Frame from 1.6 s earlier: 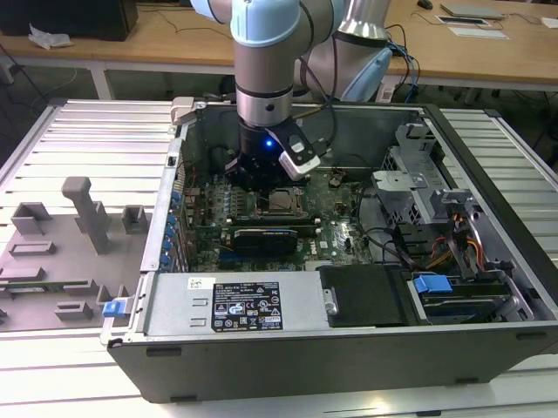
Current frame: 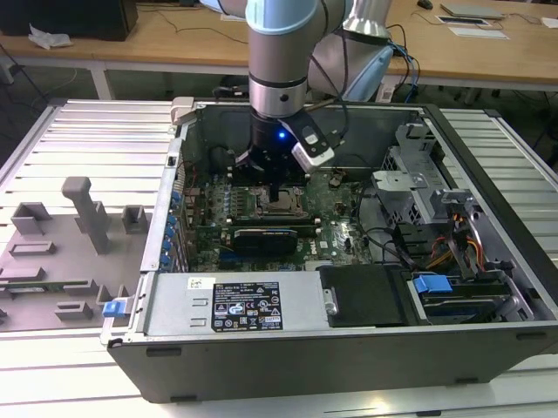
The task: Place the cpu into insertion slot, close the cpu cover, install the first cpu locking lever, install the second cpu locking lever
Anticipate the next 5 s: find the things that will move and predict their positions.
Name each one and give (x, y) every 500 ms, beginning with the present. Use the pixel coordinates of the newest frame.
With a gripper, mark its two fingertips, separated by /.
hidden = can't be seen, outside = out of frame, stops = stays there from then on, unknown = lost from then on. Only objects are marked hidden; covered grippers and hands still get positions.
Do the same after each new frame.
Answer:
gripper: (274, 199)/(274, 199) (282, 199)/(281, 199) (282, 194)/(282, 194) (282, 192)/(282, 192) (282, 192)/(282, 192) (282, 192)/(282, 192) (282, 192)/(282, 192) (280, 192)/(279, 192) (275, 192)/(275, 192) (268, 192)/(268, 192) (260, 192)/(259, 192)

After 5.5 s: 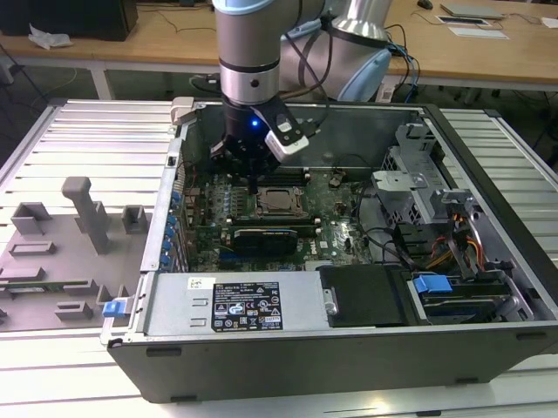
first metal cpu locking lever: (251, 177) (251, 177) (251, 177) (251, 177) (251, 177) (251, 177) (255, 175) (262, 175) (272, 179) stops
gripper: (252, 192)/(252, 192) (249, 192)/(248, 192) (246, 189)/(246, 189) (244, 183)/(244, 183) (241, 174)/(241, 174) (241, 174)/(241, 174) (249, 174)/(248, 174) (259, 174)/(259, 174) (274, 174)/(274, 174) (276, 174)/(276, 175) (279, 175)/(279, 175)

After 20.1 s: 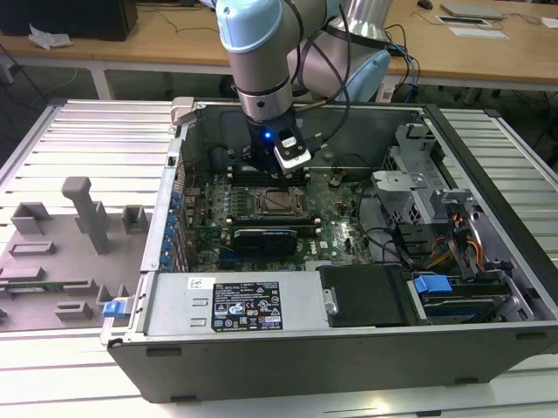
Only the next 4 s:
gripper: (285, 186)/(284, 186) (285, 186)/(284, 186) (285, 185)/(284, 185) (285, 182)/(285, 182) (286, 181)/(285, 181) (286, 183)/(285, 183) (283, 184)/(283, 184) (280, 185)/(280, 185) (281, 196)/(281, 196)

